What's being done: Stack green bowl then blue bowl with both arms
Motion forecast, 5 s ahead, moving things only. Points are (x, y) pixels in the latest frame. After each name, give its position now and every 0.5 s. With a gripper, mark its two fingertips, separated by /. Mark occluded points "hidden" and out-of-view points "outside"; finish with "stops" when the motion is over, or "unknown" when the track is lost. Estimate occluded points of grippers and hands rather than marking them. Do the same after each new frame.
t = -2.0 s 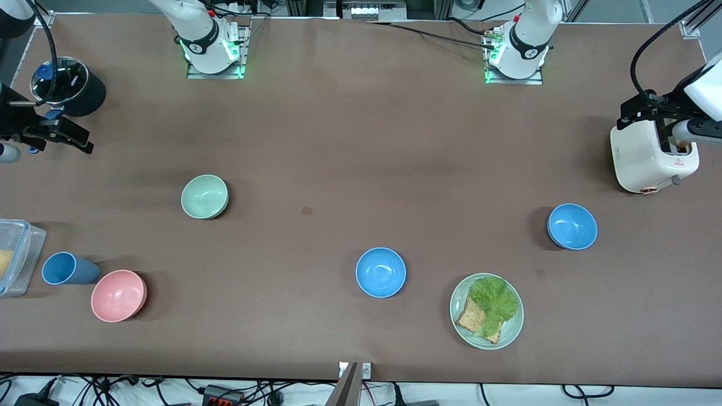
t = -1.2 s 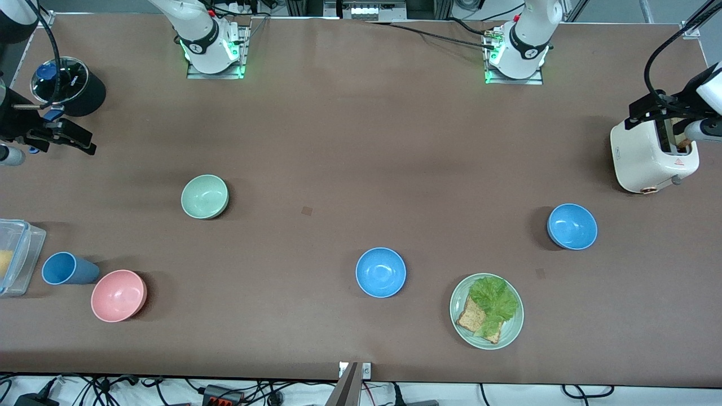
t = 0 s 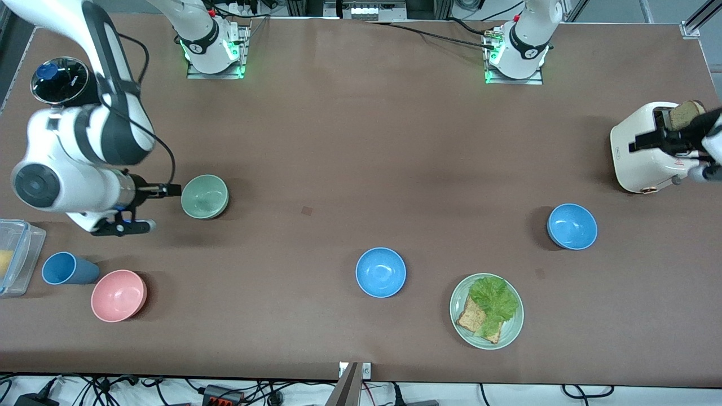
green bowl: (204, 196) (204, 196) (206, 197) (223, 198) (273, 187) (323, 176) (367, 167) stops
blue bowl: (572, 227) (572, 227) (572, 227) (572, 226) (569, 225) (566, 223) (555, 218) (496, 199) (437, 180) (401, 159) (379, 155)
robot's left gripper: (631, 150)/(669, 151) (616, 194)/(649, 194) (593, 223)/(623, 223) (586, 230)/(614, 229) (578, 228)/(600, 228) (580, 227)/(588, 228) (580, 224)/(581, 224) (537, 208)/(539, 208) (458, 179)/(460, 179) (417, 154)/(419, 154) (403, 158)/(405, 157)
robot's right gripper: (143, 193)/(177, 192) (166, 204)/(196, 203) (179, 200)/(194, 200) (198, 199)/(200, 199) (284, 184)/(285, 184) (336, 168)/(338, 168) (343, 168)/(350, 167) (290, 182)/(323, 184) (193, 197)/(231, 207) (158, 203)/(196, 214) (92, 198)/(129, 208)

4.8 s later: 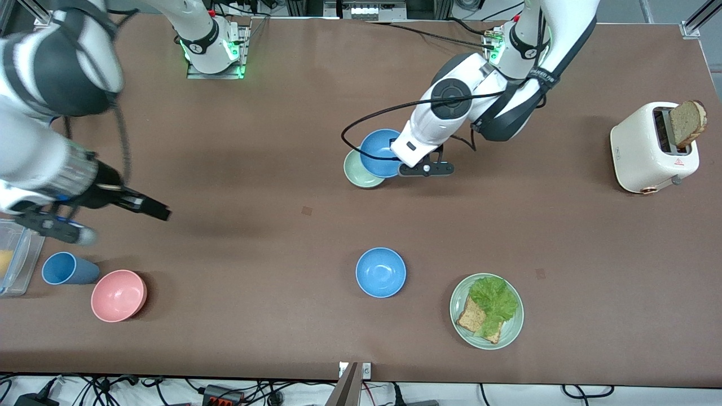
blue bowl: (384, 152) (373, 158) (368, 161) stops
robot's left gripper: (407, 154)/(409, 154) (397, 160)/(399, 159) (391, 160)/(393, 160) (391, 161)/(393, 161) (388, 158)/(389, 158) (386, 163)/(391, 163) (398, 169)/(402, 168) (447, 177)/(455, 177) (487, 148)/(507, 150) (504, 152)/(539, 158) (597, 154)/(643, 153)
robot's right gripper: (130, 203)/(165, 215) (48, 192)/(88, 198) (27, 181)/(70, 184) (31, 169)/(73, 173) (45, 151)/(86, 154) (46, 145)/(87, 148) (44, 144)/(86, 146) (44, 144)/(86, 146) (45, 144)/(87, 146) stops

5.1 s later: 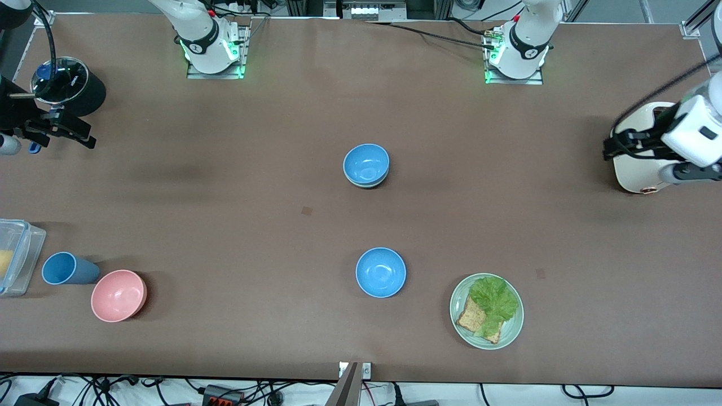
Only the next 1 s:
robot's left gripper: (606, 156)/(652, 154) (598, 150)/(645, 147) (593, 148)/(638, 147)

